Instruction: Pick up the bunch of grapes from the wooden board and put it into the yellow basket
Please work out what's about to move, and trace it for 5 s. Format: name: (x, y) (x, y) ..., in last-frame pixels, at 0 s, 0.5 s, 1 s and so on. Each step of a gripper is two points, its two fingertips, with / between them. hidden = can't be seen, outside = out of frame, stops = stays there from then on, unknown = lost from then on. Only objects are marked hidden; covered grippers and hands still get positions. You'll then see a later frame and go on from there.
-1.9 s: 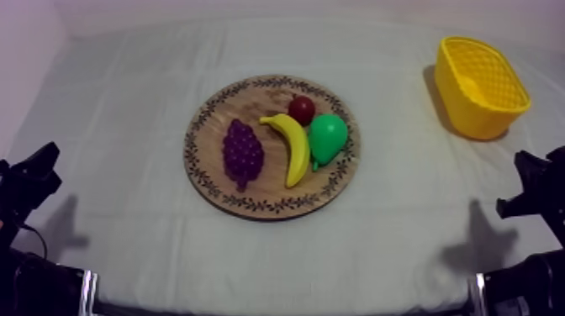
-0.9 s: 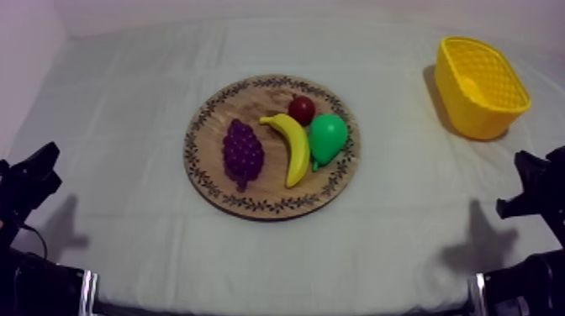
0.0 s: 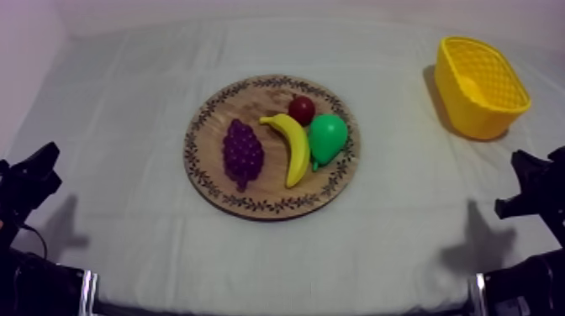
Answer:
robot's right gripper: (521, 160)/(521, 159) (515, 120)/(515, 120) (475, 31)/(475, 31) outside outside (227, 6)/(227, 6) (227, 61)/(227, 61) (209, 85)/(272, 61) (217, 105)/(286, 78) (217, 131)/(280, 104) (214, 152)/(271, 128)

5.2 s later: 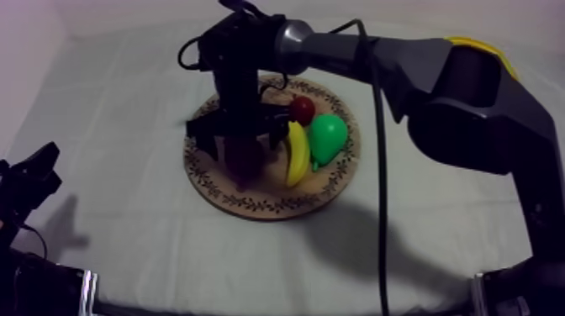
purple bunch of grapes: (243, 154) (246, 154) (255, 118) (358, 46) (468, 17) (513, 30) (503, 56) (485, 76) (470, 85) (477, 95) (477, 95)
robot's right gripper: (215, 156)/(270, 133) (224, 152)/(262, 136) (234, 116)/(275, 97) (332, 39)/(373, 25) outside (505, 11)/(535, 13) (481, 45)/(511, 45) (466, 62)/(500, 62) (483, 55)/(527, 56) (508, 74)/(552, 74) (527, 109)/(561, 108)

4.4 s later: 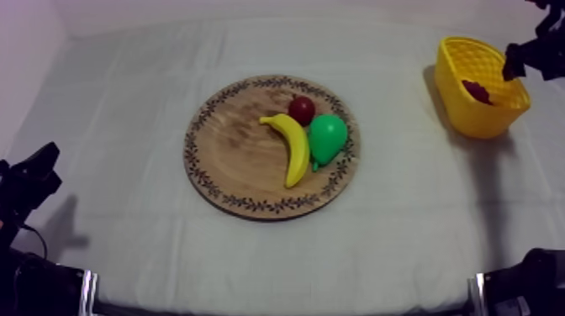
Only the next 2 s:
robot's right gripper: (505, 67)/(550, 68) (523, 102)/(561, 101) (533, 142)/(548, 140) (536, 161)/(537, 161) (538, 160)/(539, 160)

